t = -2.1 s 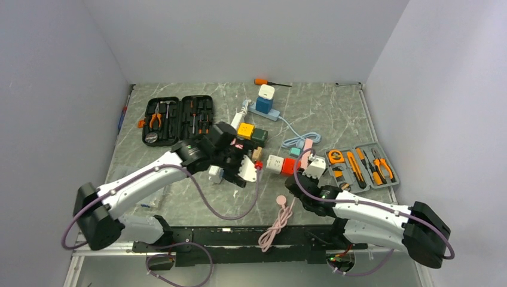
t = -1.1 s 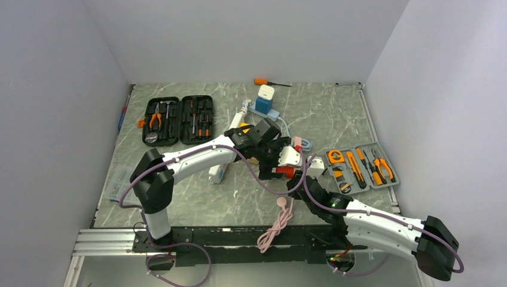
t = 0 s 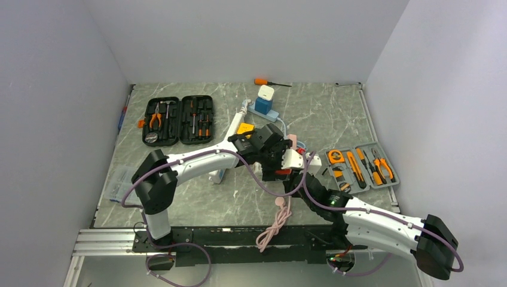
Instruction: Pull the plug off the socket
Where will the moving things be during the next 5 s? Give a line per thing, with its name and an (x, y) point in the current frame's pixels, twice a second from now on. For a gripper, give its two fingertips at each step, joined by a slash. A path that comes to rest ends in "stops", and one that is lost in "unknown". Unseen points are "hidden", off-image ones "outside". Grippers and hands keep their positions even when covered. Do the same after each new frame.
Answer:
red cube socket: (284, 167) hidden hidden (274, 163) (273, 163) (271, 164) (270, 164) hidden (238, 180) (239, 182) (239, 184)
white cube adapter: hidden hidden hidden hidden hidden hidden hidden (221, 158) (222, 174) (228, 194) (233, 200)
pink power strip: (291, 156) (291, 156) (286, 155) (280, 152) (280, 153) (280, 154) (286, 160) (296, 165) (300, 164) stops
robot's left gripper: (282, 157)/(280, 179) (279, 161)/(277, 177) (272, 158)/(271, 174) (265, 153)/(264, 169) (265, 154)/(262, 169) (267, 153)/(264, 168) (247, 147)/(244, 161) (232, 142)/(231, 157) (229, 172)/(237, 183) (230, 182)/(246, 190) (234, 171)/(248, 182)
robot's right gripper: (284, 180)/(290, 180) (284, 181)/(290, 181) (280, 178)/(286, 179) (275, 175)/(280, 176) (275, 176)/(281, 177) (276, 177)/(282, 178) (276, 182)/(282, 183) (289, 189)/(295, 191) (292, 186)/(298, 187) stops

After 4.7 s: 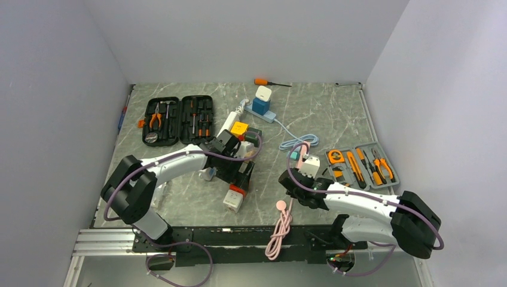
pink power strip: (300, 163) (302, 170) (305, 174) (307, 174) (305, 174) (301, 169) (297, 164) (296, 164) (296, 162) (296, 158) (285, 154)
small teal plug: (295, 155) hidden hidden hidden hidden hidden hidden (291, 148) (291, 145) (292, 141) (284, 138)
light blue plug with cable: (299, 143) (300, 142) (300, 142) (300, 142) (300, 142) (292, 142) (284, 142) (279, 143) (277, 143) (271, 143) (266, 140)
robot's left gripper: (231, 182)/(248, 190) (229, 153)/(240, 171) (221, 145)/(231, 164) (227, 132)/(237, 151) (227, 130)/(237, 149) (232, 124)/(239, 145) (265, 122)/(265, 145) (280, 127)/(278, 149) (280, 137)/(279, 145) (280, 142)/(280, 143) (276, 137)/(276, 137)
robot's right gripper: (292, 186)/(298, 187) (288, 180)/(304, 185) (293, 169)/(311, 176) (300, 166)/(318, 179) (296, 171)/(308, 178) (294, 168)/(304, 170) (289, 162)/(300, 161) (287, 162)/(297, 161) (288, 160)/(298, 159) (289, 157)/(298, 156) (275, 159)/(291, 154)

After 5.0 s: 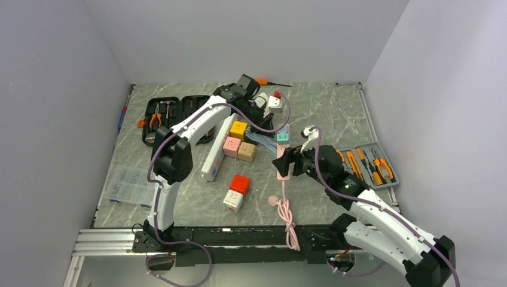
small teal plug: (283, 138) (277, 141) (273, 143) (273, 143) (274, 144) (274, 148) (276, 153) (276, 155) (274, 153) stops
robot's left gripper: (275, 137)/(275, 137) (270, 138)/(270, 138) (269, 139)/(269, 139) (269, 138)/(268, 138) (271, 137)/(271, 137) (275, 132)/(266, 150) (275, 135)/(266, 153) (271, 128)/(267, 145) (275, 146)/(268, 158) (270, 148)/(268, 152) (268, 146)/(265, 152)
robot's right gripper: (274, 160)/(290, 154) (278, 158)/(294, 153) (270, 160)/(279, 155) (267, 157)/(274, 154) (268, 154)/(271, 153) (270, 159)/(273, 157) (274, 164)/(278, 162) (274, 165)/(277, 162) (271, 162)/(275, 159) stops

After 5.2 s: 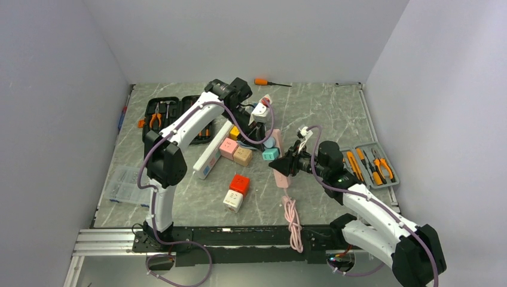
pink power strip: (280, 159) (282, 155) (293, 149) (304, 150) (302, 152) (297, 151) (292, 151) (280, 152) (276, 150) (276, 147) (278, 143)
small teal plug: (270, 154) (274, 148) (287, 140) (297, 141) (295, 142) (289, 141) (284, 140) hidden hidden hidden hidden
light blue plug with cable: (260, 145) (259, 149) (260, 154) (270, 136) (274, 134) (272, 146) (271, 159) (269, 163) (269, 163) (270, 162) (274, 160)
robot's left gripper: (268, 148)/(266, 151) (263, 149)/(263, 150) (262, 152)/(262, 153) (277, 119)/(277, 120) (282, 125)/(284, 130) (261, 120)/(265, 139) (259, 125)/(256, 151) (268, 128)/(266, 153) (268, 128)/(268, 148) (270, 133)/(270, 139) (272, 127)/(272, 134)
robot's right gripper: (269, 163)/(273, 160) (269, 160)/(272, 157) (282, 151)/(286, 150) (297, 150)/(302, 149) (298, 153)/(303, 152) (295, 153)/(301, 153) (284, 153)/(289, 153) (270, 156)/(275, 155) (267, 153)/(272, 152) (268, 149)/(273, 149) (270, 143)/(275, 143)

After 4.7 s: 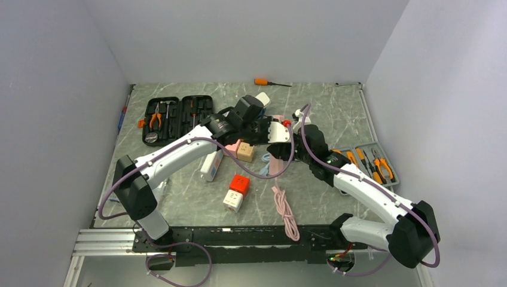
pink power strip: (276, 146) (279, 140) (291, 139) (302, 133) (307, 130) stops
light blue plug with cable: (270, 162) (278, 159) (281, 157) stops
robot's left gripper: (271, 132)/(271, 139) (272, 125)/(272, 132) (258, 117)/(259, 124) (254, 127)/(255, 134) (259, 148)/(259, 155) (279, 168)/(278, 174) (293, 185)/(292, 191) (302, 181)/(300, 194) (291, 171)/(290, 192) (235, 128)/(241, 153) (186, 140)/(200, 162)
robot's right gripper: (268, 148)/(274, 148) (271, 141)/(275, 142) (290, 149)/(295, 151) (298, 122)/(303, 124) (299, 131)/(310, 133) (309, 114)/(330, 122) (320, 123)/(341, 134) (323, 126)/(344, 138) (324, 125)/(344, 137) (287, 133)/(310, 137) (237, 174)/(239, 172)

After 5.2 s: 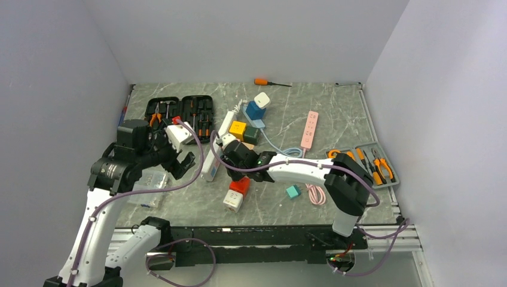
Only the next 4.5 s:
red cube socket: (239, 185) (244, 189) (252, 196) (252, 197) (252, 197) (252, 198) (252, 201) (251, 203) hidden (242, 199)
robot's left gripper: (179, 141)/(195, 162) (179, 148)/(194, 169) (180, 152)/(194, 174) (182, 155)/(195, 177) (181, 153)/(194, 176) (180, 150)/(193, 173) (180, 150)/(193, 173) (180, 149)/(193, 173) (180, 149)/(193, 174) (190, 163)/(198, 190)
robot's right gripper: (229, 174)/(230, 173) (234, 180)/(237, 178) (238, 179)/(255, 169) (244, 179)/(258, 163) (242, 203)/(248, 183) (244, 209)/(249, 188) (244, 212)/(250, 191) (245, 212)/(253, 193) (242, 208)/(249, 194) (240, 205)/(247, 191)

